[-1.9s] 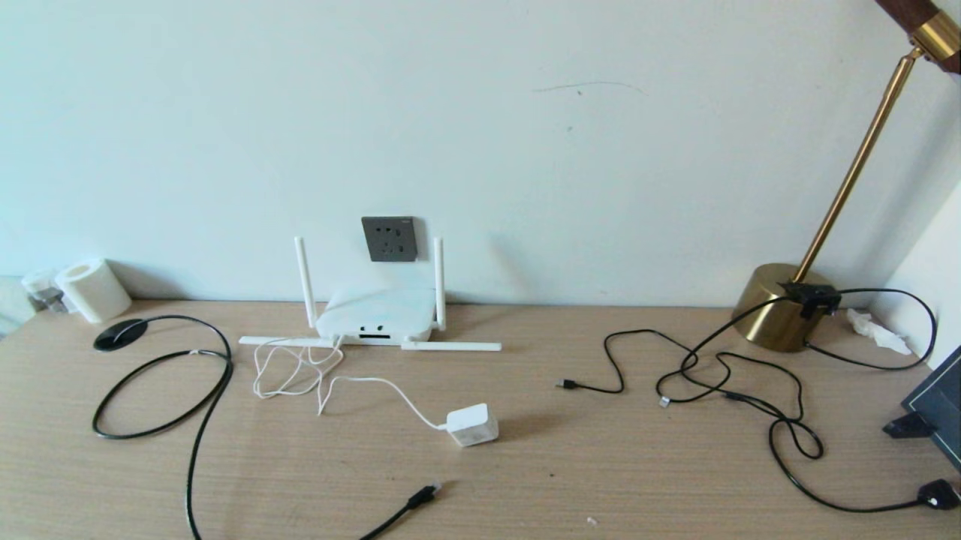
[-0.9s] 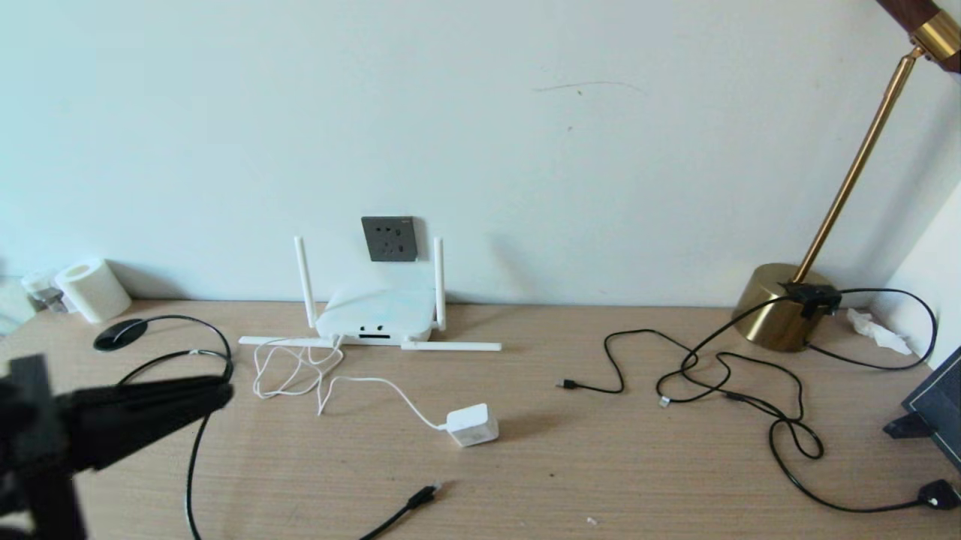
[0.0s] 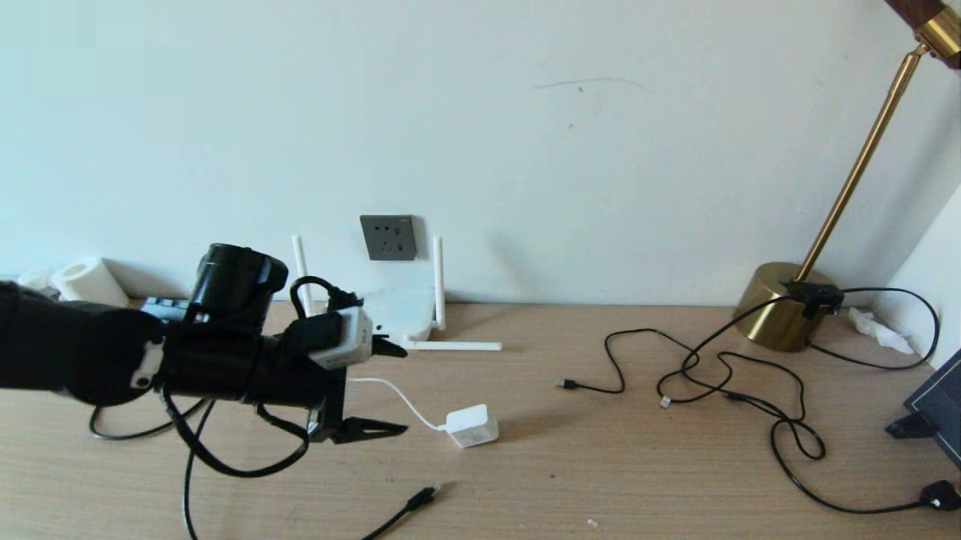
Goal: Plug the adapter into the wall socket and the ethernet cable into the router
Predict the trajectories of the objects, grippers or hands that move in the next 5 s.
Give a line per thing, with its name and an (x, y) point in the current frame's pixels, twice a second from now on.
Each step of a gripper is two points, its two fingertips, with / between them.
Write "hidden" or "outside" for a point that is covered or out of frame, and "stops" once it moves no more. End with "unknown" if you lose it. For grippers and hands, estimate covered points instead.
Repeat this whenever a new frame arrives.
white power adapter: (471, 424) (471, 424) (471, 424) (471, 424) (471, 424) (471, 423) (471, 418) (471, 412) (432, 401) (359, 386) (285, 370)
robot's left gripper: (391, 349)/(395, 419) (426, 374)/(421, 459) (433, 367)/(428, 445) (440, 363)/(442, 435) (448, 372)/(453, 443) (453, 367)/(462, 435) (461, 372)/(470, 438) (465, 387)/(469, 421) (460, 392)/(462, 410) (338, 354)/(342, 366) (257, 381)/(265, 393)

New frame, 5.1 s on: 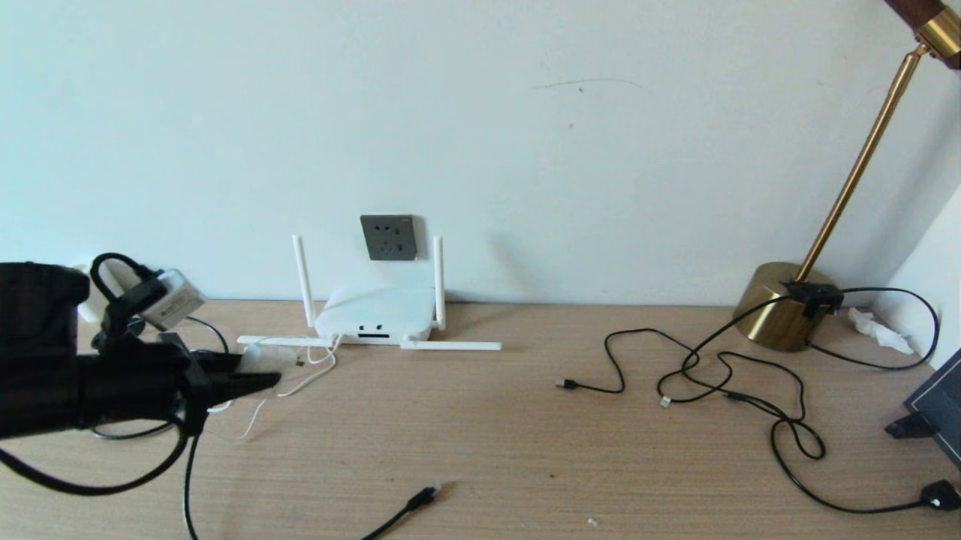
white power adapter: (266, 366) (303, 320) (340, 273) (352, 262) (359, 256) (366, 251) (369, 246) (373, 242) stops
robot's left gripper: (252, 365)/(264, 376) (294, 279)/(315, 276) (321, 267)/(340, 264) (348, 277)/(365, 276) (348, 256)/(365, 256) (351, 249)/(368, 249) (355, 240)/(372, 241) (359, 241)/(375, 241) (366, 243)/(383, 243) (359, 244)/(376, 244) (356, 243)/(372, 243)

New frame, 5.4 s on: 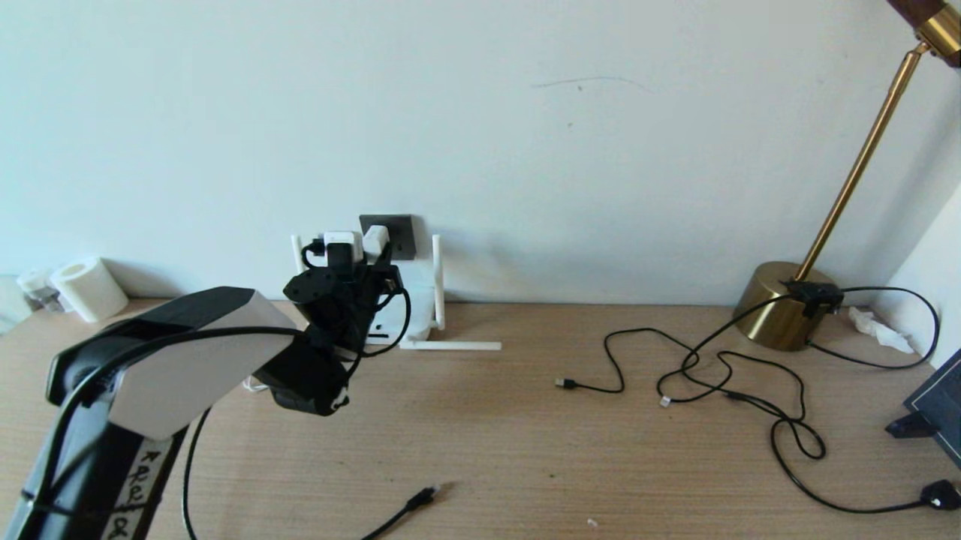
robot's left gripper: (357, 242)/(373, 242) (359, 238)/(376, 238) (361, 236)/(377, 236) (362, 237)/(378, 237) (362, 242)/(378, 242) (361, 247)/(377, 247) (351, 247)/(384, 246) (344, 241)/(391, 240) (330, 245)/(389, 246) (281, 215)/(362, 231) (290, 367)/(347, 454)

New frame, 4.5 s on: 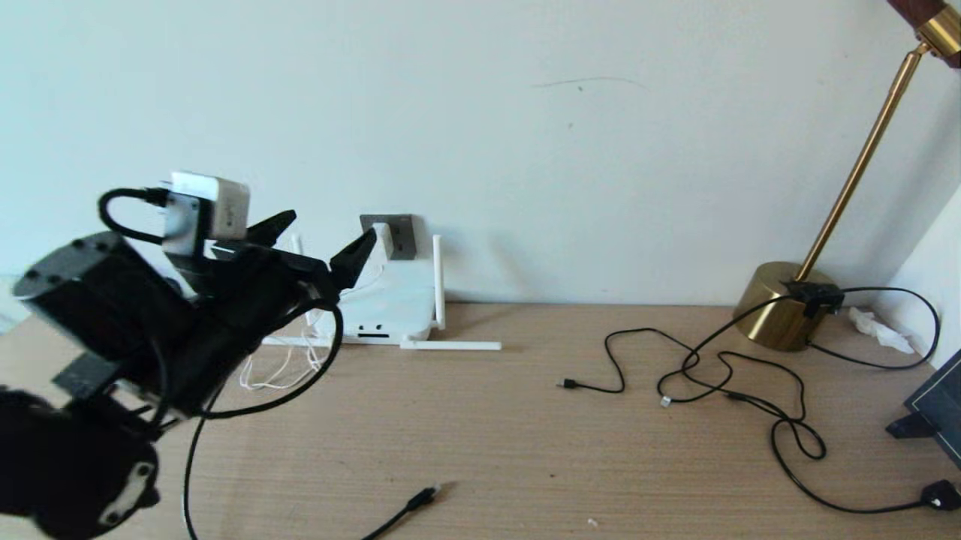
black ethernet cable: (210, 408) (210, 408) (210, 408) (210, 408) (210, 408) (210, 408) (210, 408) (211, 410) (217, 411) (256, 391) (297, 361)
robot's left gripper: (276, 211)/(359, 230) (291, 390)/(342, 484) (338, 469)/outside (366, 466)/outside (375, 472)/outside (376, 477)/outside (377, 494)/outside (381, 526)/(382, 529) (380, 504)/(381, 508) (412, 344)/(413, 347) (483, 311)/(484, 314)

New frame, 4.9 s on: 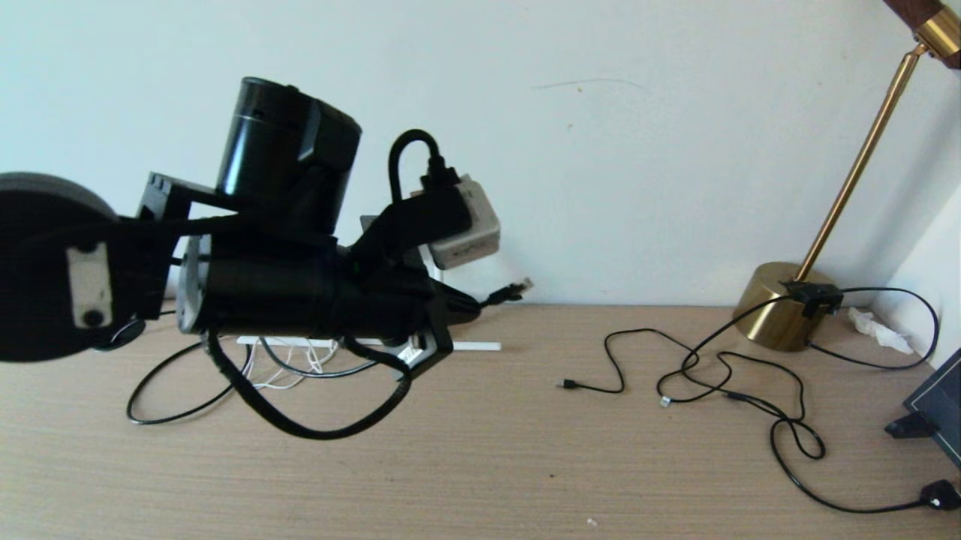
black ethernet cable: (285, 360) (328, 364) (345, 363) (361, 361) (373, 359) (357, 354) (340, 349) (327, 345) stops
robot's left gripper: (463, 294)/(465, 297) (536, 339)/(537, 343) (597, 335)/(598, 339) (642, 344)/(644, 349) (586, 314)/(587, 318) (542, 290)/(543, 294) (527, 286)/(528, 290) (517, 278)/(519, 281) (513, 277)/(514, 280) (515, 282)/(516, 285) (514, 285)/(515, 288)
robot's right gripper: outside outside outside/(912, 384) (858, 364)/(797, 345) (706, 301)/(698, 302) (610, 255)/(633, 267) (572, 254)/(600, 266) (552, 261)/(584, 272) (552, 266)/(573, 272) (562, 268)/(564, 268) (561, 267)/(572, 271)

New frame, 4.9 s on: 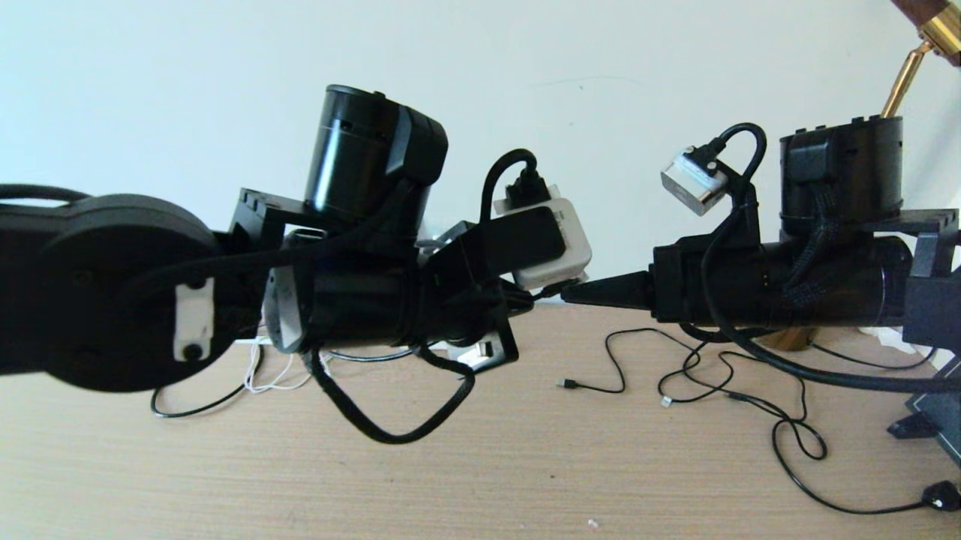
black ethernet cable: (327, 348) (327, 349) (329, 351) (332, 352) (331, 350) (323, 342) (317, 336) (318, 332) (333, 328) (338, 325) (341, 322)
robot's left gripper: (514, 285)/(516, 288) (513, 286)/(514, 289) (514, 285)/(515, 288) (516, 283)/(517, 287) (511, 256)/(527, 298) (494, 244)/(521, 322) (506, 224)/(534, 318) (540, 197)/(573, 306) (522, 206)/(549, 312) (537, 197)/(562, 304) (537, 183)/(564, 292)
robot's right gripper: (564, 269)/(568, 270) (556, 263)/(579, 271) (564, 247)/(570, 251) (566, 252)/(568, 254) (565, 255)/(567, 257) (569, 246)/(572, 250) (580, 248)/(582, 255) (578, 239)/(579, 248) (597, 223)/(598, 232) (600, 217)/(600, 227) (601, 212)/(601, 221)

